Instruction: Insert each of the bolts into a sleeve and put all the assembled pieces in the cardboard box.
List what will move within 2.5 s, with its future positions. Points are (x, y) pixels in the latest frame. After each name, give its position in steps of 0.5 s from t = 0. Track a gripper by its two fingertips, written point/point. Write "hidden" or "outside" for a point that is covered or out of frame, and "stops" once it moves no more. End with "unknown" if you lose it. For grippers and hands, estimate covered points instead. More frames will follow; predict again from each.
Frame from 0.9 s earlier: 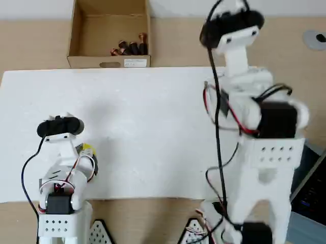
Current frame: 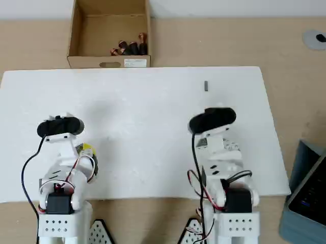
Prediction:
right gripper: (220, 105)/(212, 108) (214, 114)/(207, 116) stops

